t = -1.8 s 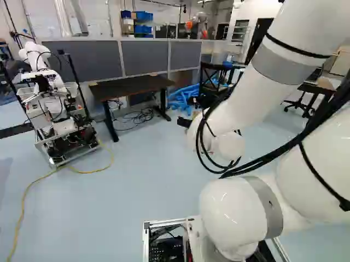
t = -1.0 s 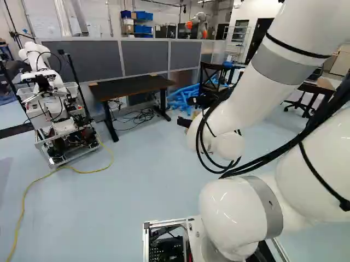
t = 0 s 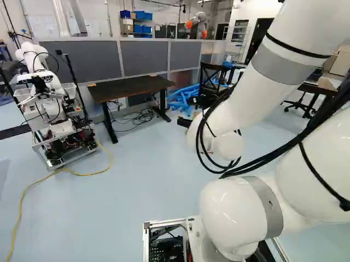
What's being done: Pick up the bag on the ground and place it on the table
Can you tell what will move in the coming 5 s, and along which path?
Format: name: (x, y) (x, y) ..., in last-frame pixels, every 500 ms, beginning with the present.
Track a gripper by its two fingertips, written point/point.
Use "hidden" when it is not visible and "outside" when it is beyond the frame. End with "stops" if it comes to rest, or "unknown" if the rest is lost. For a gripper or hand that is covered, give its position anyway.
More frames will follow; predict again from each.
burlap tote bag with yellow-green print: (201, 131) (200, 134) (195, 139) (187, 142) (182, 146) (181, 153) (180, 160) (179, 168) (177, 178) (176, 186) (175, 189)

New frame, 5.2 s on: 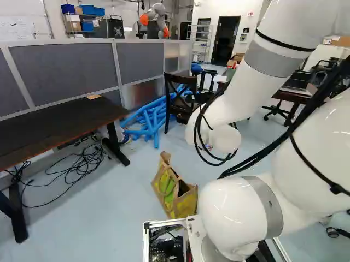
robot's right gripper: (180, 116)/(203, 115) (177, 117)/(200, 115) (174, 122)/(195, 120) (172, 127)/(192, 125) (171, 133)/(190, 131) (170, 139)/(188, 137) (169, 146)/(187, 143) (168, 153)/(185, 148) (167, 158)/(183, 153) (166, 162)/(183, 157) (166, 167)/(182, 161)

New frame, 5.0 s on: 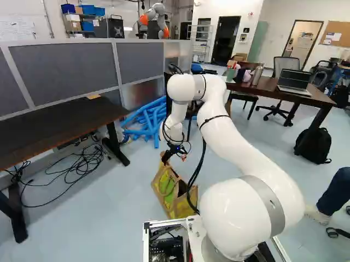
robot's right gripper: (166, 167)/(182, 161) (167, 172)/(182, 164) (168, 175)/(181, 167) (167, 178)/(181, 170) (167, 181)/(180, 173) (169, 182)/(179, 176) (174, 180)/(174, 180) (174, 180)/(174, 179) (173, 179)/(173, 178) (172, 176)/(173, 176) (171, 174)/(171, 174)

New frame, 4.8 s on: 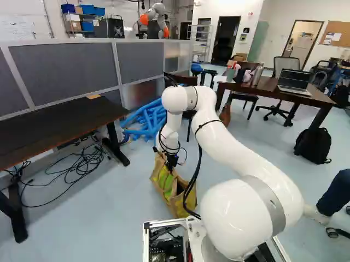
burlap tote bag with yellow-green print: (174, 188) (174, 188) (174, 187) (174, 187) (174, 186) (175, 185) (176, 182) (178, 179) (182, 176) (186, 171) (189, 166)
robot's right gripper: (171, 174)/(172, 174) (171, 175)/(171, 174) (171, 176)/(171, 175) (171, 176)/(172, 176) (171, 173)/(172, 173) (172, 171)/(172, 170) (172, 167)/(173, 167) (174, 164)/(175, 164) (178, 160)/(179, 160) (182, 156)/(183, 156) (186, 151)/(187, 150)

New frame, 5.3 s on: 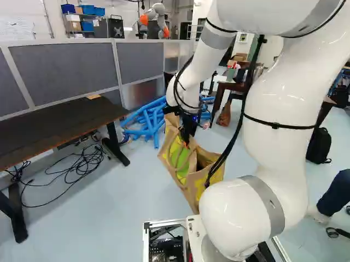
burlap tote bag with yellow-green print: (191, 163) (194, 158) (196, 152) (199, 146) (202, 140) (205, 135) (207, 129) (209, 124) stops
robot's right gripper: (187, 148)/(188, 147) (189, 142)/(190, 142) (191, 137)/(191, 136) (192, 131)/(193, 130) (195, 125)/(196, 125) (197, 119)/(198, 119) (198, 112)/(199, 112) (200, 105)/(201, 105) stops

